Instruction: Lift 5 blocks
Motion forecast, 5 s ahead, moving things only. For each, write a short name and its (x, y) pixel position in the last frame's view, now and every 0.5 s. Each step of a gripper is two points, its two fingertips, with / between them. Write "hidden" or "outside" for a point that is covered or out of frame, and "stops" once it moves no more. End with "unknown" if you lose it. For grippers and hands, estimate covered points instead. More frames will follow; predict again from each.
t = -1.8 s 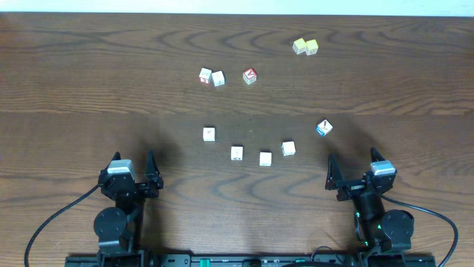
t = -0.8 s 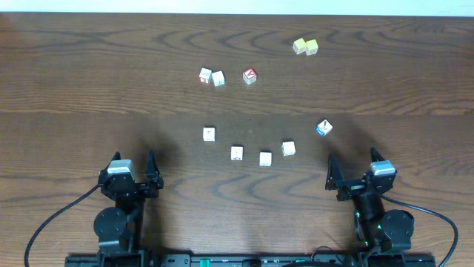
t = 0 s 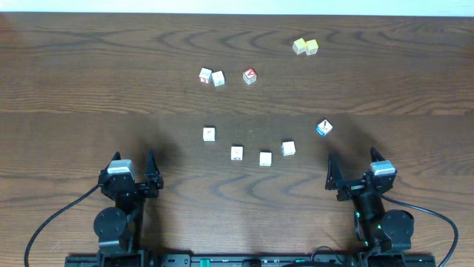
robot's left gripper: (120, 154)/(150, 151) (120, 154)/(150, 151) (137, 151)/(164, 151) (149, 141)/(171, 152) (148, 137)/(174, 132) (146, 135)/(172, 127) (141, 137)/(167, 129) stops
robot's right gripper: (331, 155)/(369, 149) (331, 155)/(369, 149) (331, 155)/(369, 149) (331, 155)/(369, 149) (331, 155)/(370, 149) (330, 154)/(368, 147) (327, 166)/(360, 141) (332, 130)/(371, 129) (312, 124)/(342, 123) (313, 130)/(337, 121) (316, 132)/(331, 122)

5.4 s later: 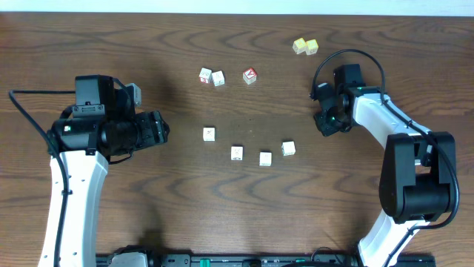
white block with blue side: hidden (315, 139) (317, 140) (320, 141) (322, 143) stops
white picture block: (288, 148) (288, 148) (288, 148) (288, 148) (288, 148) (288, 148) (288, 148) (288, 148) (291, 147) (299, 145) (306, 143)
robot's right gripper: (319, 128)/(328, 124) (310, 138)/(319, 137) (310, 138)/(320, 139) (313, 140)/(325, 140) (317, 144)/(327, 145) (316, 139)/(333, 140) (299, 110)/(320, 114) (280, 153)/(299, 152) (283, 149)/(293, 148) (297, 143)/(306, 144) (301, 144)/(310, 145)

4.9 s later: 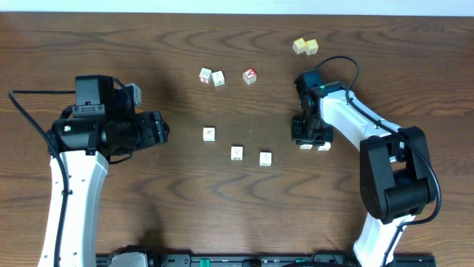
white picture block: (265, 159) (265, 159) (265, 159) (266, 158) (267, 158) (268, 158) (280, 151) (289, 145) (289, 145) (289, 145) hidden
robot's right gripper: (301, 143)/(310, 144) (301, 145)/(312, 145) (300, 143)/(313, 143) (281, 123)/(299, 123) (253, 158)/(273, 157) (263, 159)/(273, 159) (279, 145)/(288, 146) (284, 145)/(293, 145) (283, 145)/(299, 145) (262, 124)/(280, 125) (228, 146)/(245, 145)

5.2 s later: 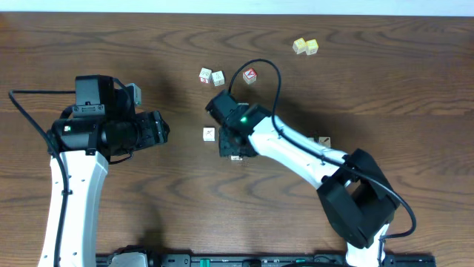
white picture block: (237, 153) hidden hidden hidden hidden (271, 145) stops
robot's right gripper: (227, 147)/(245, 147) (228, 151)/(245, 151) (241, 152)/(251, 152) (260, 149)/(270, 150) (267, 148)/(277, 149) (265, 146)/(276, 146) (265, 144)/(278, 144) (243, 128)/(260, 129) (209, 131)/(230, 131) (310, 99)/(345, 111) (364, 104)/(388, 114)

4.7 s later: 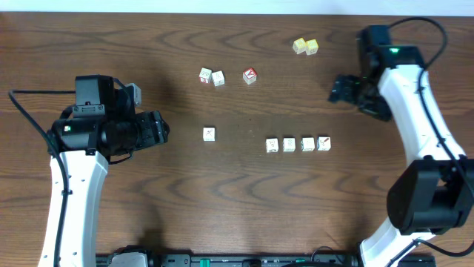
white picture block: (209, 134) (209, 134) (209, 134) (209, 134) (209, 134) (211, 134) (222, 139) (231, 139) (240, 140) (245, 141) (249, 142)
robot's left gripper: (140, 136)/(167, 128) (140, 129)/(166, 121) (144, 129)/(164, 119) (175, 117)/(176, 116) (191, 128)/(193, 127) (205, 130)/(206, 130) (215, 139)/(216, 138) (230, 139)/(230, 138) (232, 136)/(233, 136) (240, 141)/(241, 141) (239, 145)/(240, 145)
robot's right gripper: (338, 102)/(374, 115) (372, 114)/(372, 114) (362, 130)/(362, 130) (356, 129)/(359, 130) (347, 127)/(351, 128) (343, 134)/(348, 136) (342, 139)/(347, 141) stops

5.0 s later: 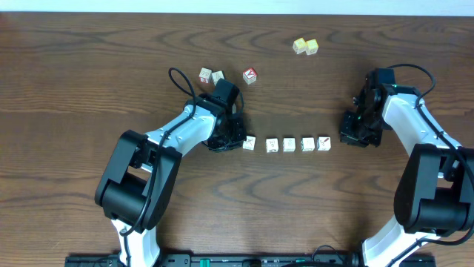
robot's left gripper: (239, 145)/(240, 145) (243, 148)/(244, 147) (241, 145)/(242, 145) (245, 135)/(246, 135) (247, 139)/(248, 139) (248, 144)/(249, 144) (231, 143)/(232, 142) (214, 145)/(232, 142) (195, 131)/(219, 123) (211, 143)/(235, 131) (231, 147)/(252, 129)
robot's right gripper: (342, 140)/(347, 142) (342, 141)/(346, 142) (342, 140)/(347, 142) (342, 140)/(347, 142) (342, 140)/(347, 142) (342, 140)/(347, 142) (342, 140)/(347, 142) (329, 134)/(359, 146) stops

